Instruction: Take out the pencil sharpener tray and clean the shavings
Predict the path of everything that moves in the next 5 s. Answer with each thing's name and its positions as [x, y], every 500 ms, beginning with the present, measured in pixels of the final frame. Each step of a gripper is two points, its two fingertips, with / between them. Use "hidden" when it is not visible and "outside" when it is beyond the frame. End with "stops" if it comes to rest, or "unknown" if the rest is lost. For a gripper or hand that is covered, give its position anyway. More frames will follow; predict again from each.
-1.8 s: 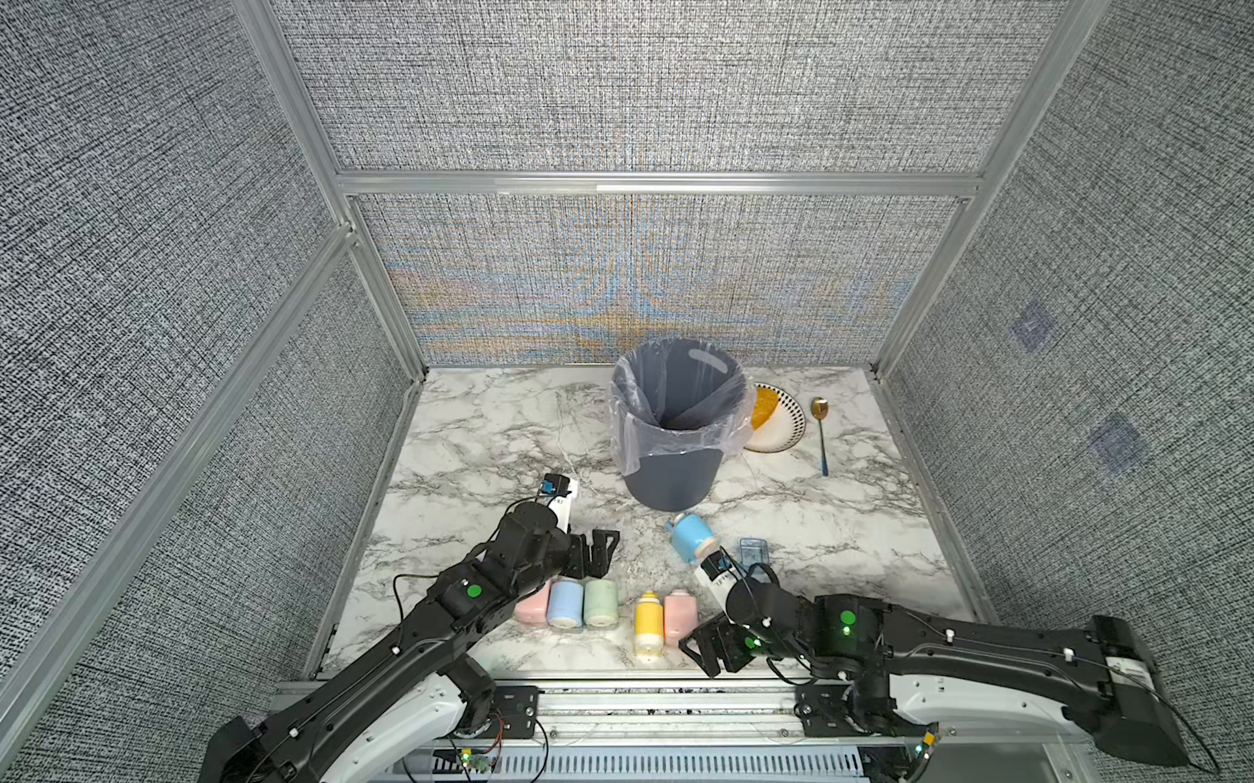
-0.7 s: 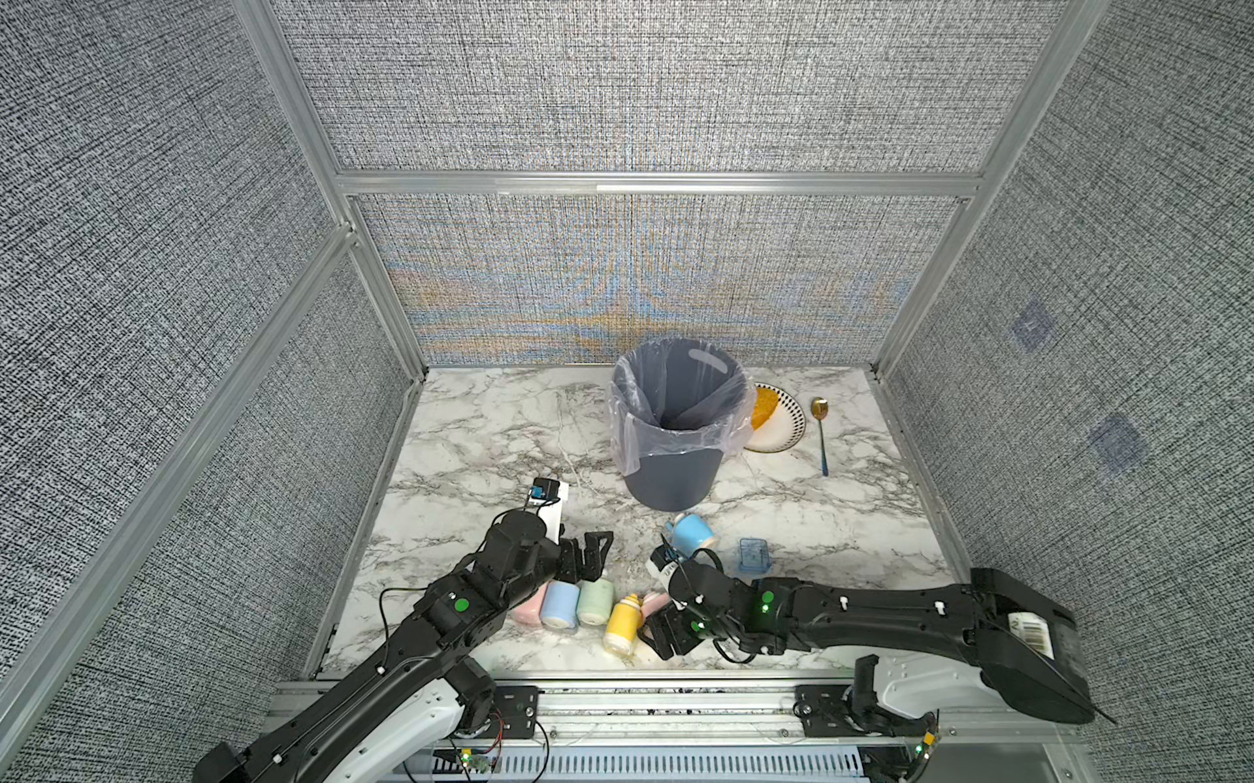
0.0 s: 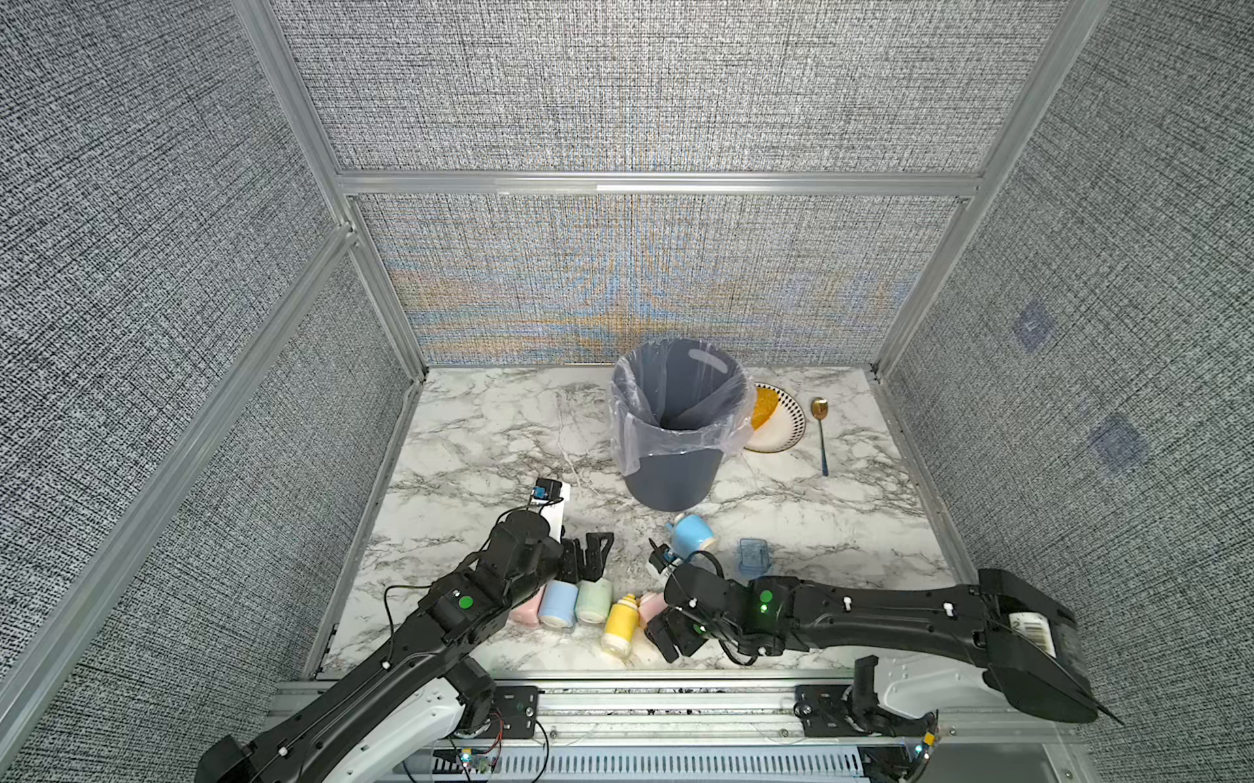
pink pencil sharpener: [654, 615] [660, 611] [664, 607] [684, 576] [681, 555] [676, 553] [668, 559] [662, 561] [658, 560] [652, 529] [652, 512]
left gripper: [611, 534]/[578, 540] [617, 532]/[584, 534] [621, 529]/[588, 530] [635, 538]/[594, 523] [648, 565]/[620, 536] [656, 577]/[639, 542] [661, 582]/[647, 545] [661, 583]/[647, 549] [656, 579]/[643, 546] [651, 548]/[635, 517] [651, 532]/[635, 502]
right gripper: [645, 630]/[668, 605] [654, 624]/[674, 601] [654, 621]/[678, 597] [676, 577]/[698, 558] [677, 561]/[698, 537] [675, 561]/[691, 533] [666, 569]/[679, 534] [661, 573]/[670, 533] [658, 570]/[664, 527] [686, 556]/[690, 513] [681, 547]/[687, 506]

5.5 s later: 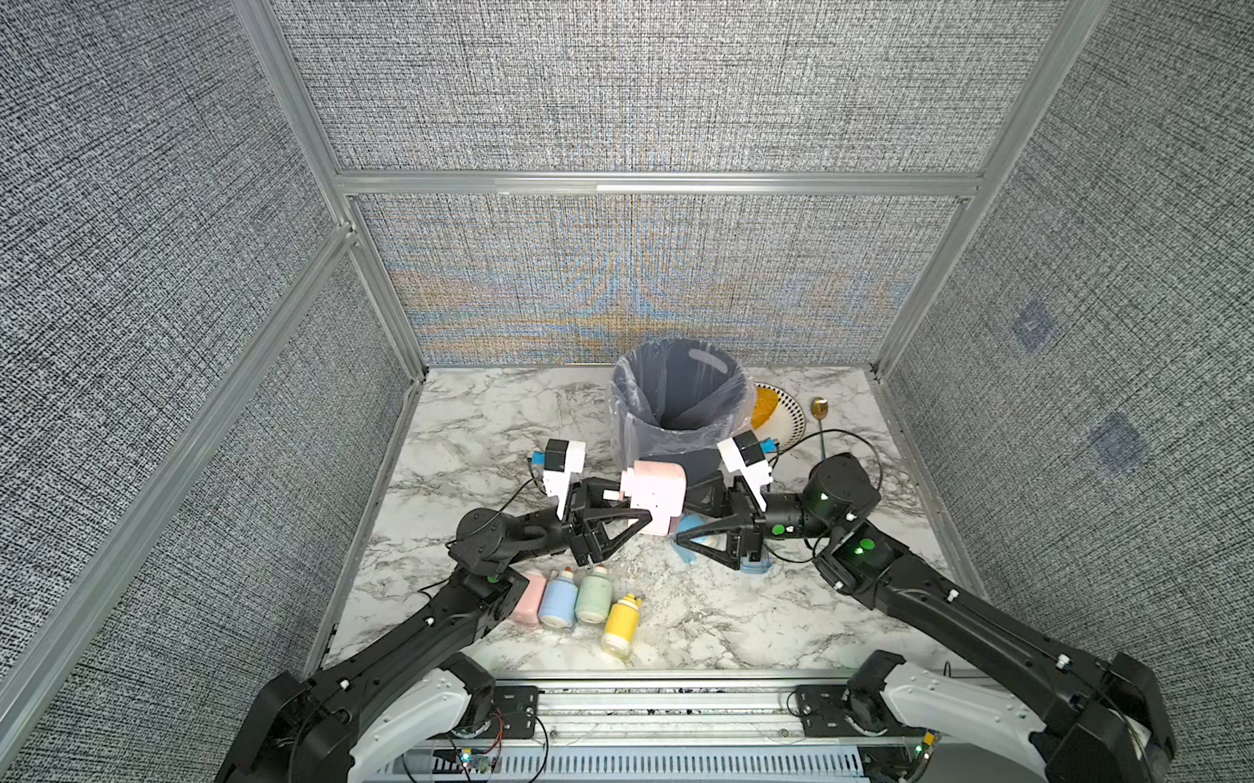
pink pencil sharpener: [652, 495] [649, 500] [647, 503] [645, 503] [644, 503] [641, 503] [634, 503] [629, 500] [635, 480] stops
translucent pink shavings tray: hidden hidden hidden hidden hidden [682, 520] [690, 507] [697, 482] [697, 425] [693, 380] [678, 374]
left gripper: [651, 517]/[635, 487] [647, 522]/[631, 491] [645, 524]/[629, 493] [644, 525]/[628, 494] [643, 525]/[626, 495] [641, 525]/[623, 495] [634, 527]/[616, 497] [629, 526]/[611, 494] [638, 505]/[620, 475] stops
right gripper: [676, 538]/[684, 499] [668, 536]/[676, 498] [660, 536]/[669, 505] [667, 537]/[676, 507] [679, 538]/[686, 507] [690, 536]/[696, 505] [701, 524]/[707, 494] [707, 498]/[715, 470] [704, 440]/[713, 417] [705, 396]/[703, 375] [689, 388]/[682, 366]

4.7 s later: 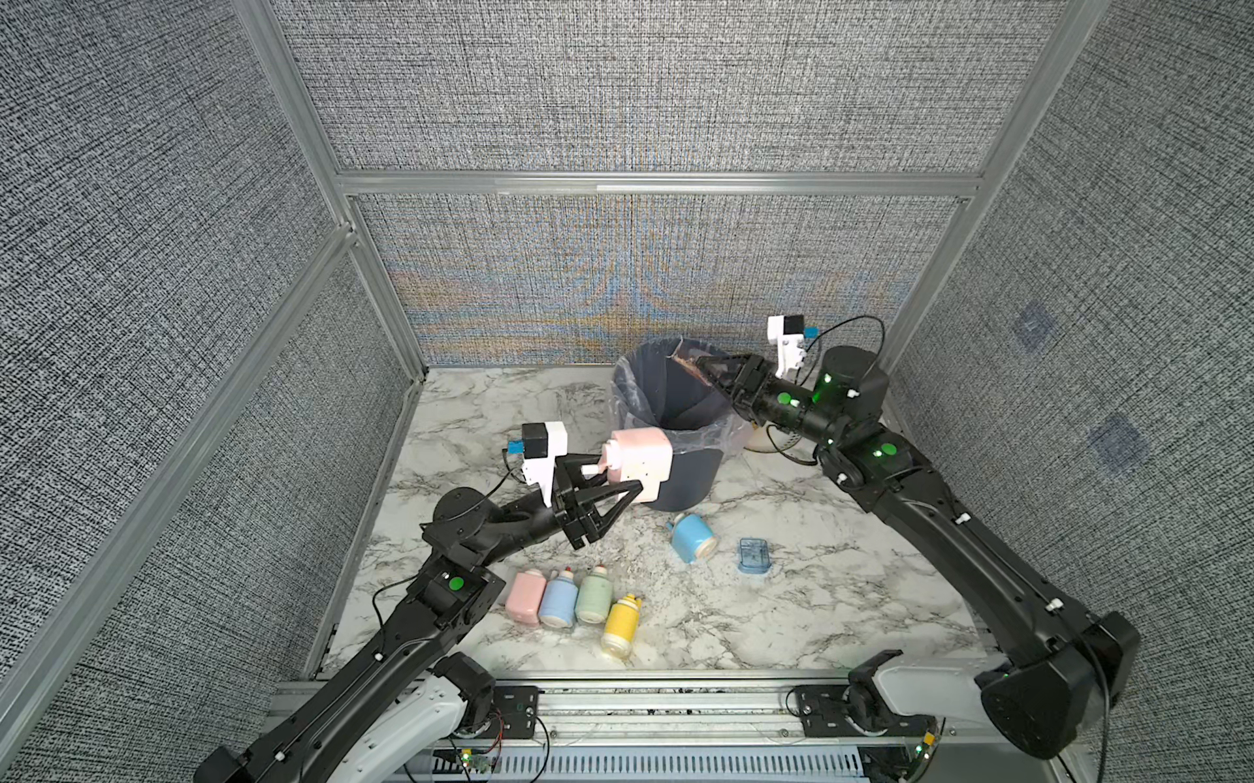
pink pencil sharpener: [637, 462] [627, 482] [619, 493] [617, 497] [617, 496] [617, 497] [618, 499] [619, 499] [619, 499] [621, 498] [610, 493]
translucent pink shavings tray: [692, 362] [668, 382] [666, 403] [673, 408] [678, 397] [684, 383] [688, 397] [688, 397] [690, 399] [688, 396] [686, 370]
left gripper: [643, 485]/[621, 458] [631, 507]/[609, 478] [623, 519]/[602, 491] [619, 520]/[600, 493] [619, 519]/[600, 492] [619, 520]/[600, 493] [620, 522]/[600, 495] [621, 521]/[602, 493] [623, 521]/[602, 493] [625, 519]/[603, 492] [617, 512]/[593, 490]
right gripper: [705, 378]/[699, 358] [678, 395]/[670, 372] [670, 417]/[666, 391] [676, 425]/[676, 396] [682, 416]/[685, 386] [686, 404]/[693, 371] [688, 415]/[698, 382] [688, 415]/[698, 382] [690, 417]/[699, 384] [688, 414]/[698, 380] [688, 391]/[694, 356]

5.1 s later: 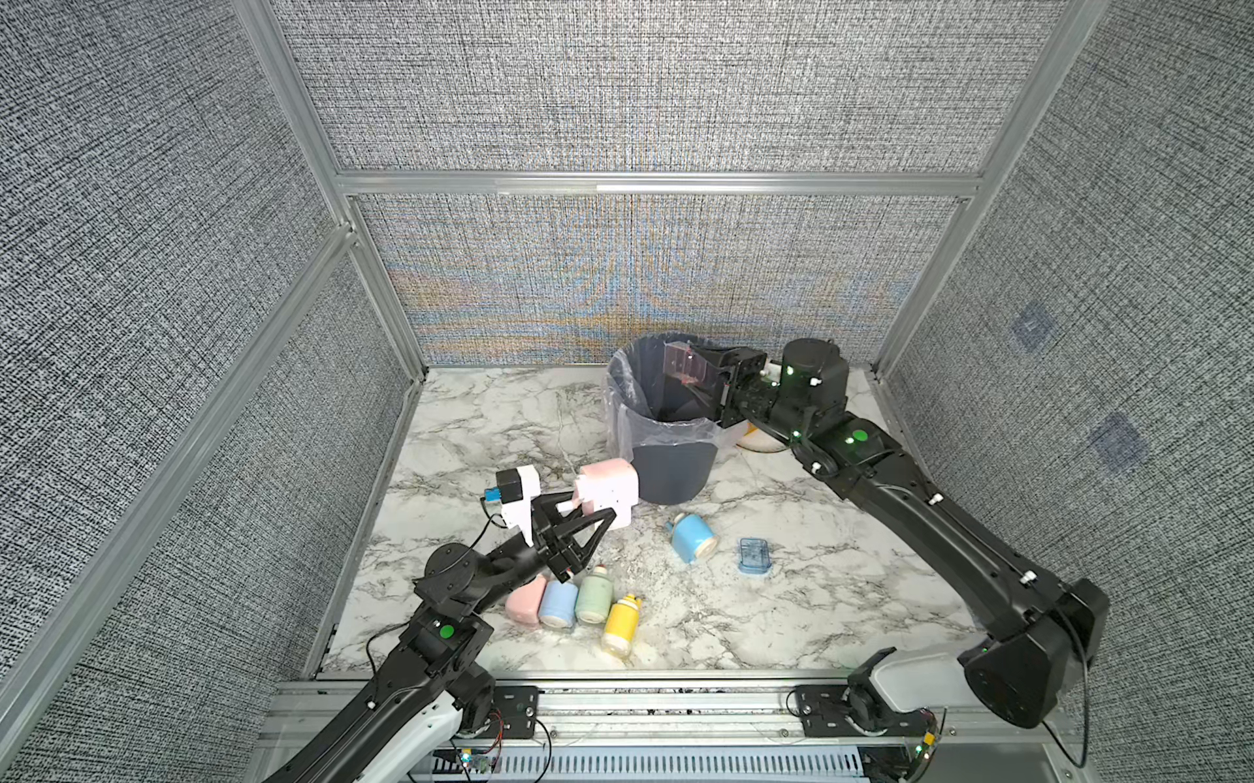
pink pencil sharpener: [607, 491] [591, 493] [600, 501] [621, 507] [637, 512] [643, 512] [645, 510] [646, 509] [645, 511] [655, 516] [668, 527]
translucent pink shavings tray: [686, 364] [726, 401] [750, 446] [756, 480] [754, 503] [742, 506] [739, 505] [739, 505] [739, 505] [739, 505] hidden
left gripper: [615, 511]/[590, 489] [602, 511]/[575, 493] [610, 517]/[584, 499] [628, 524]/[605, 503] [643, 529]/[621, 506] [649, 530]/[627, 506] [650, 530]/[628, 504] [652, 529]/[628, 503] [651, 530]/[627, 505] [658, 538]/[638, 508] [666, 550]/[652, 514]
right gripper: [688, 386]/[694, 350] [725, 417]/[717, 385] [746, 461]/[733, 434] [751, 498]/[743, 476] [751, 520]/[747, 499] [743, 519]/[742, 495] [738, 520]/[737, 496] [736, 523]/[735, 495] [737, 518]/[731, 487] [719, 514]/[723, 479] [689, 524]/[694, 484]

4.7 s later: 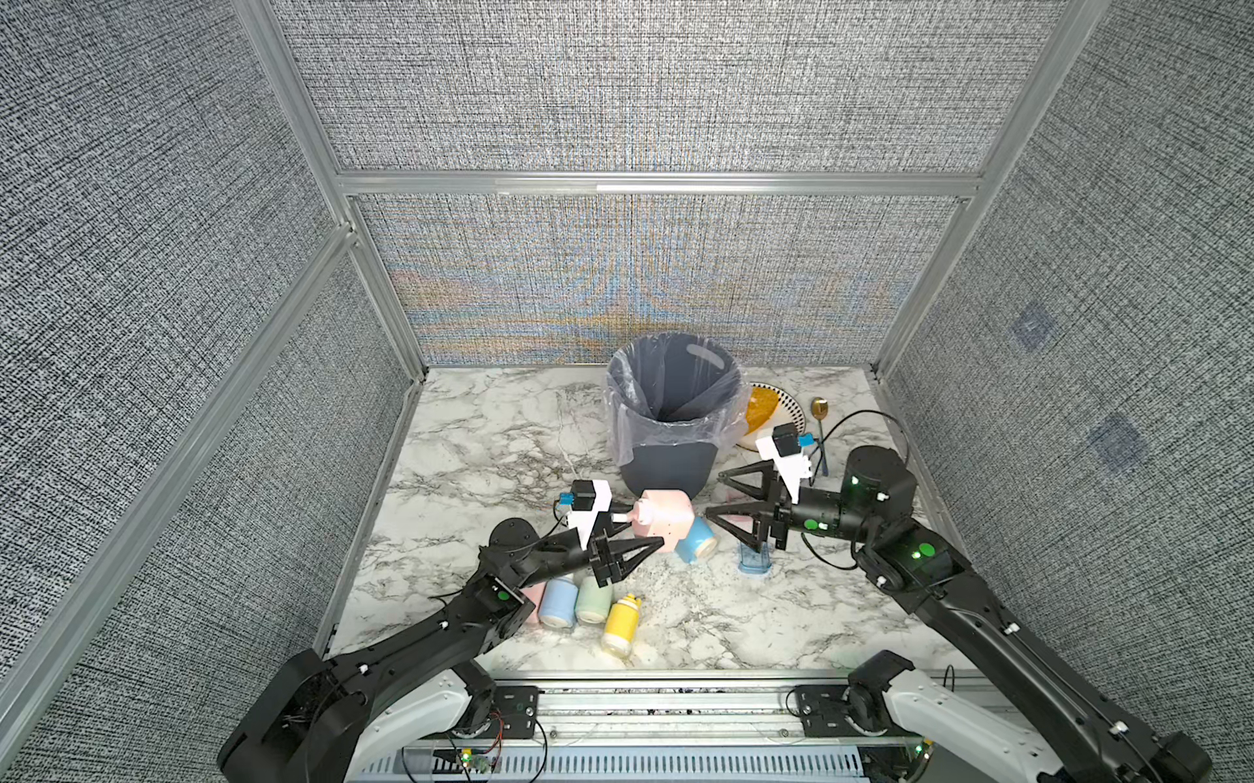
pink pencil sharpener: [662, 519] [672, 532] [676, 536] [676, 534] [680, 519] [639, 525] [623, 526] stops
left gripper: [662, 542]/[645, 509] [669, 555]/[656, 517] [670, 560]/[658, 521] [670, 558]/[658, 519] [660, 570]/[645, 515] [610, 542]/[574, 513] [599, 533]/[557, 514] [598, 530]/[555, 515] [598, 530]/[555, 515] [586, 523]/[541, 511] [582, 525]/[537, 521]
right gripper: [705, 513]/[719, 476] [678, 531]/[677, 490] [664, 546]/[666, 505] [662, 546]/[672, 507] [670, 521]/[688, 495] [623, 529]/[647, 507] [608, 532]/[633, 511] [603, 535]/[627, 512] [600, 536]/[631, 509] [596, 538]/[633, 513] [604, 576]/[645, 554]

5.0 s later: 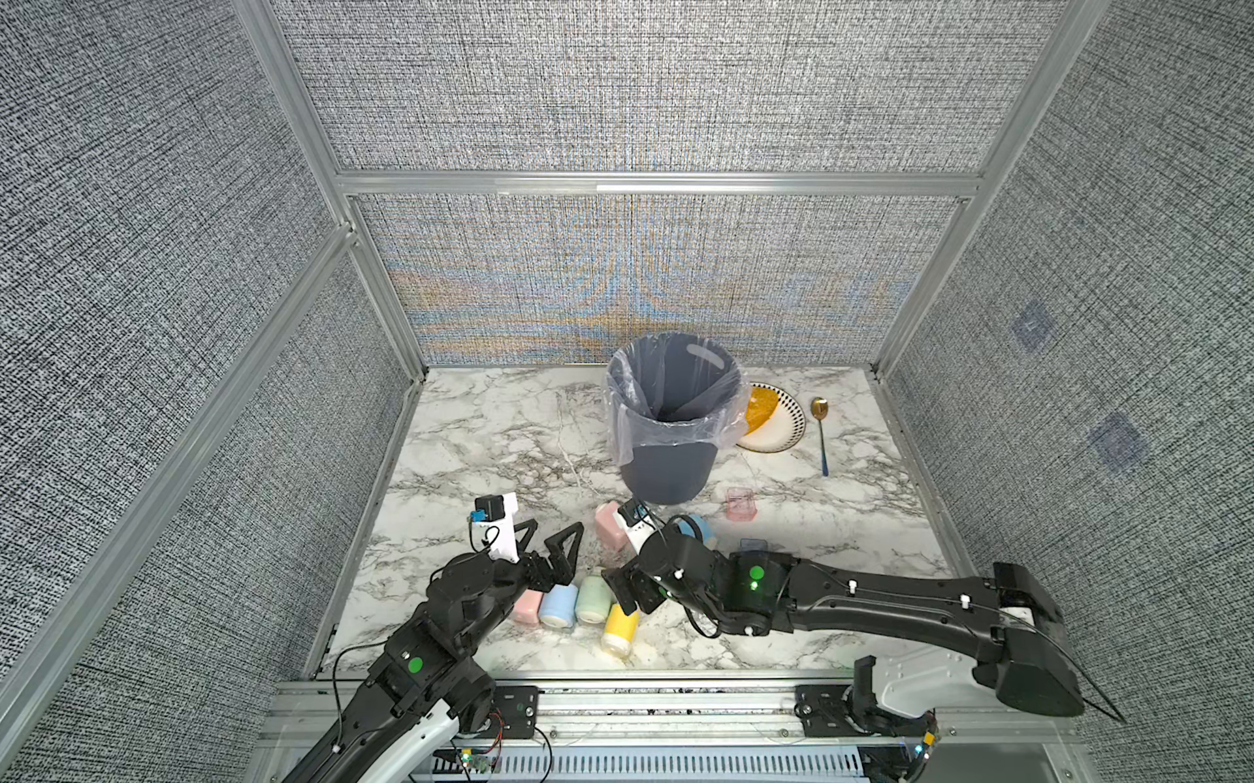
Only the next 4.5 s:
yellow pencil sharpener: [621, 624] hidden [621, 624] [621, 624] hidden hidden [633, 624] [649, 610] [670, 573] [681, 545]
left gripper: [582, 525]/[537, 521] [585, 526]/[538, 527] [586, 528]/[539, 530] [587, 527]/[542, 529] [592, 527]/[546, 529] [596, 525]/[549, 527] [610, 526]/[564, 525] [623, 530]/[581, 522] [644, 547]/[613, 525] [658, 556]/[641, 523]
right gripper: [604, 576]/[645, 554] [595, 607]/[637, 587] [591, 627]/[636, 610] [596, 630]/[641, 617] [602, 632]/[643, 622] [611, 636]/[645, 622] [625, 640]/[652, 620] [647, 626]/[670, 603] [670, 586]/[691, 565] [684, 558]/[701, 534]

